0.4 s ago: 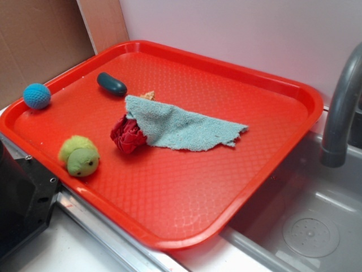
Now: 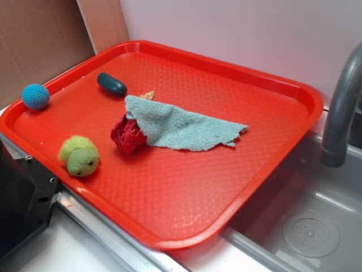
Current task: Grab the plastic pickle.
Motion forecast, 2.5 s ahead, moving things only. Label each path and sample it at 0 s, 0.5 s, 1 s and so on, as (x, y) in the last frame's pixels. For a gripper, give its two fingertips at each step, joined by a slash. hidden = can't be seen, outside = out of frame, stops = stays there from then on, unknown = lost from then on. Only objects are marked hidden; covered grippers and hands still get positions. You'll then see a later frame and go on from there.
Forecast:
dark green plastic pickle: (111, 84) (111, 84) (111, 84) (111, 84) (103, 78) (95, 71)
black robot gripper: outside (41, 46)/(72, 42) (66, 56)/(97, 45) (90, 79)/(119, 73) (90, 78)/(113, 75) (87, 72)/(103, 73)

